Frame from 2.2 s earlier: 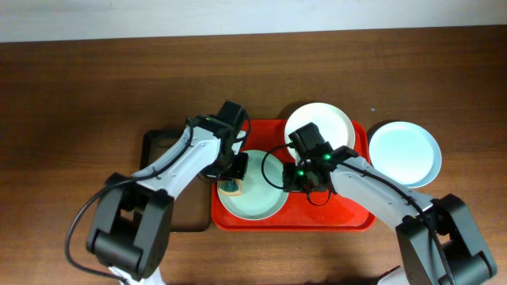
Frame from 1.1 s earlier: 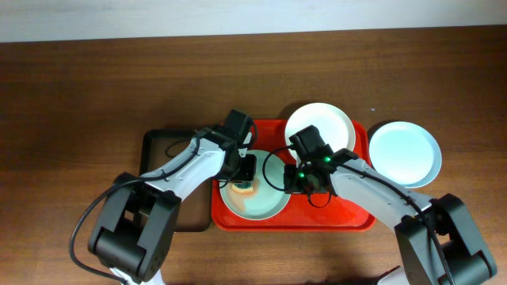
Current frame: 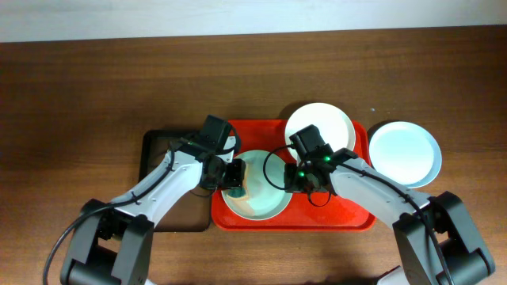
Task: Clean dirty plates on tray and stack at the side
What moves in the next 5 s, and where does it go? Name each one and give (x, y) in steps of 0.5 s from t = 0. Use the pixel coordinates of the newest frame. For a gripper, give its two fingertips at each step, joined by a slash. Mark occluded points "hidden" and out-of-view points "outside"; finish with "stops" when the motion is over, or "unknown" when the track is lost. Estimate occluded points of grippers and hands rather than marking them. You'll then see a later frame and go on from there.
green and yellow sponge: (238, 181) (237, 181) (237, 180) (241, 179) (219, 166) (195, 175) (179, 184) stops
pale green plate: (257, 184) (257, 184) (257, 184) (257, 184) (257, 184) (257, 184) (257, 184) (257, 184) (257, 183) (257, 181) (249, 173)
robot's left gripper: (241, 183)/(241, 183) (254, 187)/(254, 187) (239, 178)/(239, 178) (243, 171)/(243, 171) (239, 166)/(239, 166) (189, 185)/(189, 185) (174, 183)/(182, 183) (122, 160)/(161, 144) stops
robot's right gripper: (291, 184)/(292, 184) (292, 184)/(292, 184) (292, 184)/(292, 184) (292, 183)/(292, 183) (292, 183)/(292, 183) (292, 183)/(292, 183) (292, 183)/(292, 183) (280, 182)/(301, 183) (291, 184)/(291, 184) (291, 186)/(292, 186) (289, 163)/(289, 163)

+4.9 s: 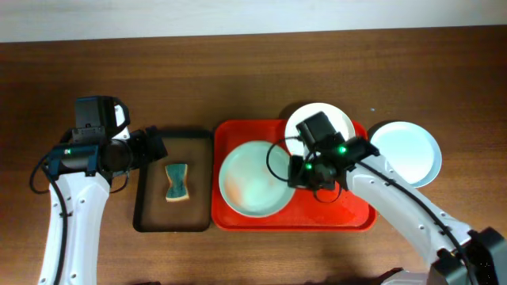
pale green plate: (257, 179) (215, 149) (193, 120) (186, 98) (316, 93) (422, 159) (406, 154) stops
white plate: (320, 136) (320, 136) (320, 136) (320, 136) (320, 136) (320, 136) (320, 136) (318, 139) (304, 151) (273, 168) (273, 168)
robot's left gripper: (123, 160)/(161, 144) (112, 153)/(150, 135) (80, 172)/(114, 144) (80, 171)/(114, 144) (80, 171)/(113, 143) (80, 171)/(113, 143) (80, 171)/(113, 143) (80, 171)/(113, 143) (80, 171)/(113, 143) (80, 171)/(113, 143) (79, 165)/(112, 138)
robot's right gripper: (294, 181)/(294, 181) (247, 150)/(247, 150) (201, 106)/(201, 106) (191, 101)/(192, 101) (311, 98)/(311, 98) (448, 178)/(448, 179) (372, 143)/(386, 147) (344, 142)/(353, 144) (329, 166)/(330, 166) (306, 170)/(306, 170) (302, 173)/(312, 175)

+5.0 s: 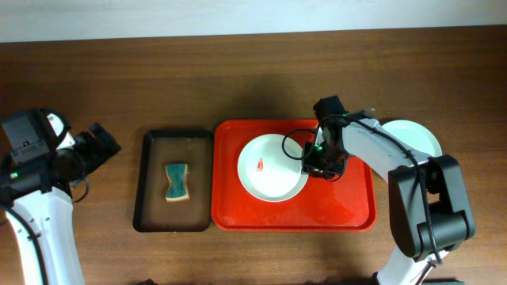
green and yellow sponge: (177, 183) (177, 183) (177, 183) (177, 183) (175, 172) (183, 174) (188, 191) (188, 192) (188, 192) (208, 180) (229, 169)
white plate: (273, 168) (273, 168) (273, 168) (273, 168) (272, 167) (267, 166) (266, 166) (267, 167) (267, 168) (262, 168) (256, 168)
robot's left gripper: (79, 165)/(112, 138) (172, 176)/(183, 175) (173, 182)/(183, 181) (174, 183)/(183, 182) (178, 179)/(178, 179) (184, 172)/(184, 172) (188, 192)/(188, 192) (188, 193)/(188, 193) (188, 193)/(188, 193) (183, 164)/(183, 164) (238, 162)/(238, 162)
robot's right gripper: (302, 173)/(312, 175) (295, 169)/(317, 174) (295, 169)/(317, 174) (295, 169)/(317, 174) (301, 171)/(311, 173) (300, 173)/(300, 173) (299, 172)/(299, 172) (293, 175)/(309, 178) (296, 175)/(305, 177) (295, 173)/(302, 175) (286, 174)/(293, 175)

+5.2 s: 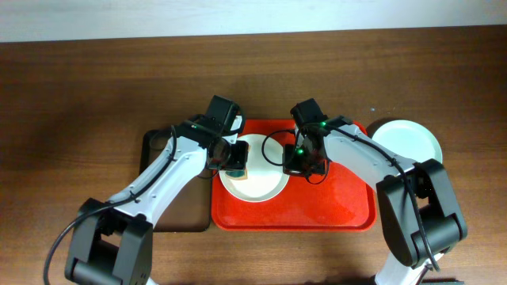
green and yellow sponge: (237, 164) (238, 164) (248, 170) (245, 170) (242, 170) (240, 169) (243, 169) (238, 165) (229, 160) (219, 154) (197, 167)
robot's left gripper: (239, 161)/(239, 161) (242, 161)/(242, 161) (253, 170)/(253, 170) (234, 164)/(234, 164) (239, 161)/(239, 161) (245, 169)/(245, 169) (242, 162)/(242, 162) (240, 154)/(240, 154) (247, 160)/(247, 160) (255, 176)/(255, 176) (190, 161)/(190, 161)

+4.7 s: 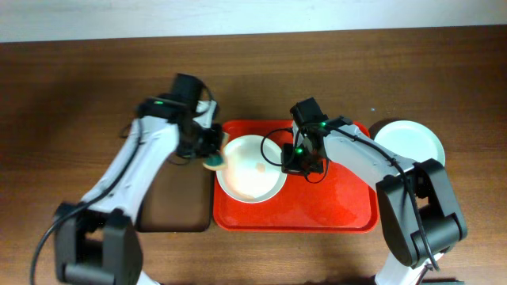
green and yellow sponge: (215, 152) (193, 173) (204, 177) (171, 181) (170, 185) (170, 187) (170, 187) (170, 187) hidden hidden (170, 187)
white plate: (252, 169) (252, 169) (252, 169) (252, 169) (252, 168) (242, 162) (218, 149) (193, 135) (182, 122) (174, 110) (191, 125)
robot's left gripper: (222, 153)/(222, 153) (196, 174)/(196, 174) (208, 177)/(208, 177) (172, 181)/(172, 181) (161, 190)/(179, 185) (115, 161)/(155, 146) stops
robot's right gripper: (286, 172)/(286, 172) (285, 171)/(286, 172) (281, 171)/(289, 172) (279, 171)/(291, 173) (277, 171)/(291, 173) (285, 167)/(285, 167) (258, 136)/(258, 136) (230, 128)/(230, 128) (219, 111)/(219, 110) (197, 98)/(197, 98) (208, 109)/(208, 109)

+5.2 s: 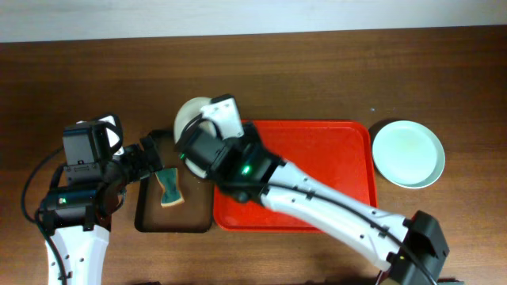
white plate: (204, 138) (383, 123) (408, 154) stops
robot's right gripper: (238, 125)/(238, 125) (416, 135)/(416, 135) (414, 164)/(433, 184) (300, 163)/(332, 159) (300, 162)/(332, 159) (336, 161)/(379, 143) (357, 226)/(403, 199) (364, 174)/(415, 156) (344, 177)/(384, 170) stops

